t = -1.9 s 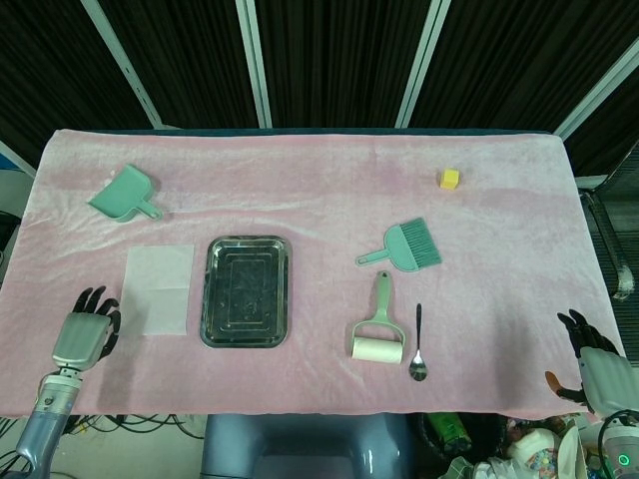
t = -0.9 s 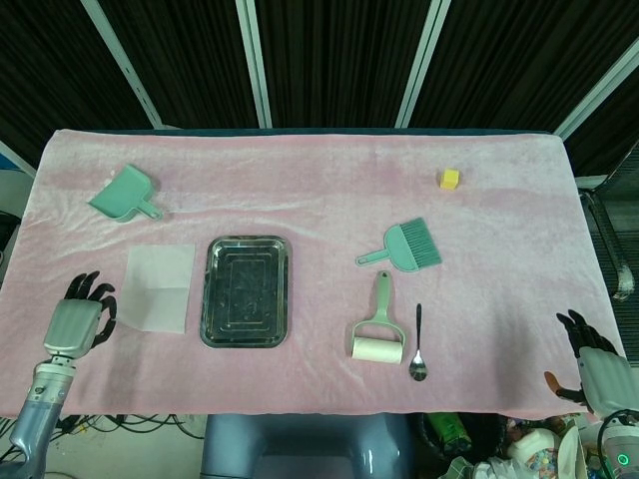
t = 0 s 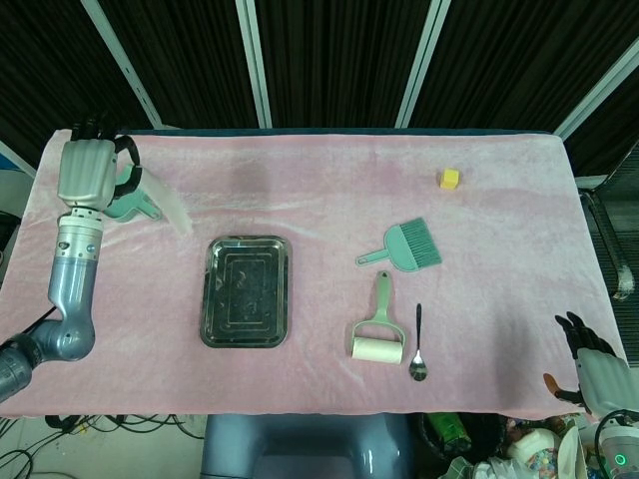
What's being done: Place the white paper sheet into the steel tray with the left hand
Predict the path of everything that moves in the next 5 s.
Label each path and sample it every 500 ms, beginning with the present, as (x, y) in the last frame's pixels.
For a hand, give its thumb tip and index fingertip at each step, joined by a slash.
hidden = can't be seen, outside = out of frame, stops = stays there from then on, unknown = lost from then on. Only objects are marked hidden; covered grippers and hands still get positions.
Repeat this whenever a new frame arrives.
white paper sheet: (163, 199) (207, 208) (238, 256) (244, 275) (248, 279) (250, 283) (250, 285) (252, 286) (252, 287) stops
left robot hand: (136, 163)/(134, 157) (171, 196)/(171, 192) (189, 271)/(189, 267) (201, 307)/(202, 302) (209, 319)/(210, 314) (209, 321)/(211, 316) (209, 323)/(210, 318) (211, 326)/(212, 321) (215, 330)/(215, 320) (213, 333)/(215, 315) (212, 322)/(223, 294)

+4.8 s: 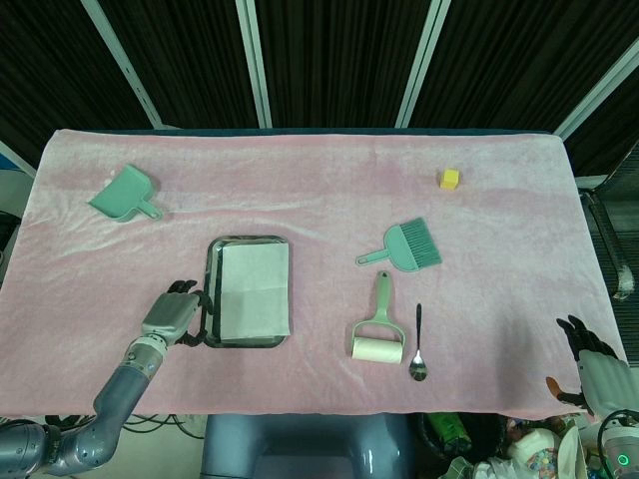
left robot hand: (205, 332)/(212, 312) (224, 307)/(241, 266) (242, 312)/(261, 277) (249, 315)/(268, 283) (247, 318)/(267, 288) (241, 319)/(262, 289) (238, 318)/(259, 289) (238, 322)/(260, 293) (237, 320)/(259, 292) (236, 311)/(257, 281) (205, 296)/(221, 260)

